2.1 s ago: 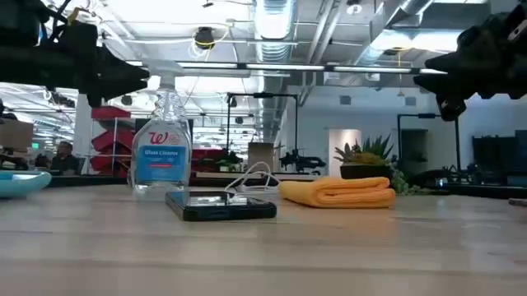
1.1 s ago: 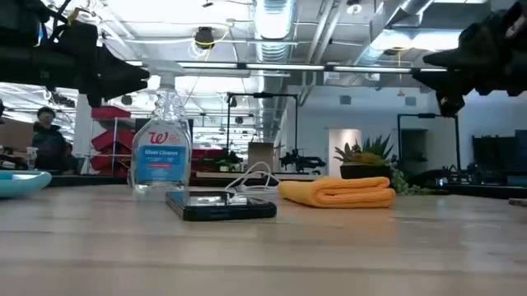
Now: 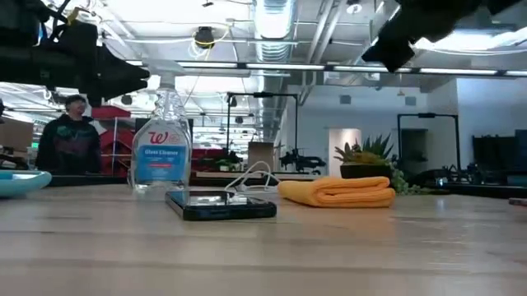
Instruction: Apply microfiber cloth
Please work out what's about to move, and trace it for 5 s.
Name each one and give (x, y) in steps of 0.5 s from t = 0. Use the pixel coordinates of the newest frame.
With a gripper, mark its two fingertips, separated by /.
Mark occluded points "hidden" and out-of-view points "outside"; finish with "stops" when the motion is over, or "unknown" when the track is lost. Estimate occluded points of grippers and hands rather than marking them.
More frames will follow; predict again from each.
orange microfiber cloth: (338, 192) (338, 192) (329, 191) (232, 187) (134, 184) (56, 182) (57, 188) (57, 195) stops
right gripper: (361, 57)/(367, 59) (309, 155)/(316, 158) (302, 187)/(313, 189) (197, 167)/(211, 171) (91, 148)/(110, 154) (21, 126)/(42, 134) (92, 96)/(107, 106) (163, 67)/(172, 79) (186, 56)/(194, 68) (177, 57)/(187, 70) (169, 58)/(181, 72)

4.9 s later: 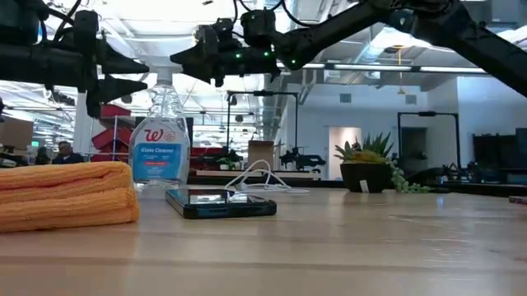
glass cleaner spray bottle: (161, 136) (161, 136) (159, 136) (153, 135) (152, 134) (151, 134) (140, 134) stops
right gripper: (170, 58)/(181, 72) (169, 59)/(180, 72) (166, 72)/(169, 76) (160, 64)/(166, 74) (158, 63)/(163, 69) (157, 62)/(160, 65) (161, 65)/(164, 67) (154, 50)/(164, 58) (151, 57)/(163, 68) (152, 60)/(163, 70) (162, 77)/(170, 86)

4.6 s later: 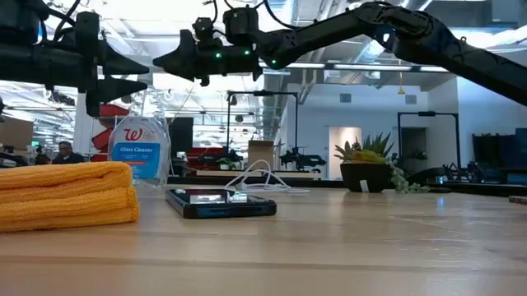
glass cleaner spray bottle: (140, 134) (140, 134) (140, 134) (140, 134) (140, 134) (140, 134) (139, 133) (152, 123) (198, 75) (289, 15) (399, 12)
left gripper: (150, 70)/(147, 86) (149, 64)/(149, 85) (141, 47)/(147, 69) (125, 18)/(140, 37) (115, 0)/(136, 18) (114, 0)/(135, 16) (114, 0)/(135, 15) (114, 0)/(135, 15) (116, 0)/(136, 19) (122, 1)/(138, 26) (124, 1)/(138, 28)
right gripper: (152, 61)/(163, 70) (165, 81)/(171, 90) (156, 95)/(165, 102) (150, 94)/(161, 101) (146, 95)/(157, 103) (143, 101)/(154, 108) (141, 107)/(151, 113) (151, 99)/(160, 103) (190, 50)/(200, 52) outside outside

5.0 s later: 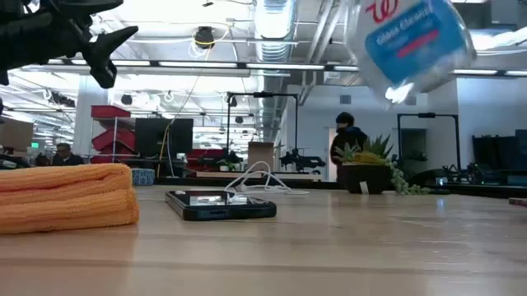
orange microfiber cloth: (58, 197) (58, 197) (58, 197) (58, 197) (58, 197) (58, 197) (58, 197) (58, 197) (58, 197) (59, 197) (80, 195)
glass cleaner spray bottle: (399, 12) (433, 84) (429, 90) (423, 94) (413, 94) (421, 95) (430, 96) (436, 97) stops
left gripper: (124, 1)/(138, 28) (128, 9)/(141, 35) (130, 14)/(143, 39) (133, 19)/(144, 44) (134, 25)/(144, 49) (137, 28)/(146, 50) (141, 32)/(148, 52) (154, 34)/(160, 49) (153, 89)/(148, 95) (144, 168)/(122, 169) (149, 193)/(123, 193)
right gripper: outside (413, 26)/(428, 23) (422, 12)/(440, 10) (427, 0)/(445, 2) (423, 2)/(430, 12) outside outside outside (307, 62)/(310, 84) (268, 141)/(276, 167) (250, 167)/(258, 196)

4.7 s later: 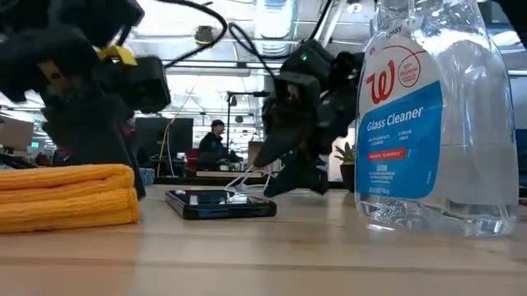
orange microfiber cloth: (59, 197) (94, 193) (129, 189) (159, 186) (167, 187) (176, 188) (197, 190) (254, 196) stops
black smartphone: (220, 205) (229, 199) (239, 194) (250, 184) (268, 152) (287, 121) (304, 96) (308, 92) (286, 72) (280, 69) (279, 71)
left gripper: (145, 196)/(115, 196) (152, 191)/(128, 192) (159, 186)/(140, 187) (162, 182)/(148, 184) (151, 180)/(136, 182) (139, 178)/(125, 179) (143, 172)/(130, 174) (199, 147)/(191, 149) (215, 88)/(213, 97) (246, 38)/(246, 60) (273, 47)/(270, 54)
right gripper: (254, 165)/(264, 194) (246, 168)/(254, 197) (239, 171)/(243, 201) (236, 170)/(239, 197) (258, 153)/(262, 168) (279, 137)/(285, 138) (300, 124)/(306, 115) (303, 121)/(309, 112) (259, 92)/(268, 90) (246, 86)/(252, 88) (252, 89)/(259, 91)

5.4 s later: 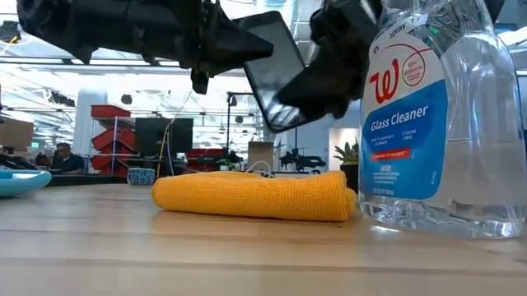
orange microfiber cloth: (254, 196) (254, 196) (254, 196) (254, 196) (249, 195) (240, 195) (234, 194) stops
glass cleaner spray bottle: (441, 97) (443, 97) (443, 97) (434, 97) (406, 97) (389, 98) (381, 100) (486, 81) (483, 82) (468, 84) (458, 86)
black smartphone: (278, 72) (272, 72) (271, 80) (268, 86) (266, 89) stops
left gripper: (273, 49)/(269, 52) (269, 46)/(265, 50) (266, 53)/(262, 57) (264, 58)/(260, 62) stops

